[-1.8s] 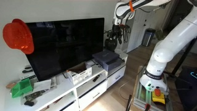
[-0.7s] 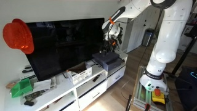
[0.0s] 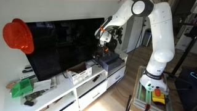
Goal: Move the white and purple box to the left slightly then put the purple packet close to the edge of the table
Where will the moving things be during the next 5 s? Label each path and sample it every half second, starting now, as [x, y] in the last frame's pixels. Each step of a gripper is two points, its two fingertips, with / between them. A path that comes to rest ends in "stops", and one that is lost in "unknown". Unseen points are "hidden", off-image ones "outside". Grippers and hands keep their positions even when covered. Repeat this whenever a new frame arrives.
white and purple cardboard box: [79, 73] [79, 73] [79, 73] [79, 73] [79, 74] [78, 74] [76, 76] [74, 77] [72, 79] [70, 80] [70, 80]
purple packet: [88, 65] [88, 65] [88, 65] [88, 65] [88, 65] [87, 66] [86, 66] [84, 67] [82, 68] stops
gripper: [98, 61]/[94, 60] [97, 61]/[93, 60] [96, 63]/[92, 62] [92, 65]/[90, 64] [90, 66]/[89, 65] [89, 66]/[89, 66] [88, 67]/[88, 67] [86, 69]/[86, 69] [84, 69]/[84, 69] [83, 70]/[83, 70] [82, 71]/[82, 70]

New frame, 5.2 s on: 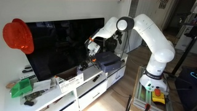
gripper: [82, 71]/[81, 70] [85, 67]/[83, 66] [88, 61]/[86, 62] [88, 60]/[86, 62] [86, 58]/[86, 62] [83, 59]/[85, 63] [82, 61]/[84, 65] [81, 61]/[82, 64] [81, 62]/[81, 62] [81, 62]/[81, 62] [82, 61]/[82, 61]

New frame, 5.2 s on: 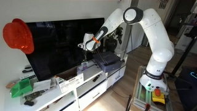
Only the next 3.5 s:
purple packet: [85, 66] [89, 69] [90, 71] stops
gripper: [83, 61]/[83, 61] [87, 64]/[87, 65] [88, 66]/[88, 66] [88, 66]/[88, 67] [87, 64]/[88, 67] [87, 57]/[88, 61] [89, 51]/[87, 54] [93, 49]/[88, 52]

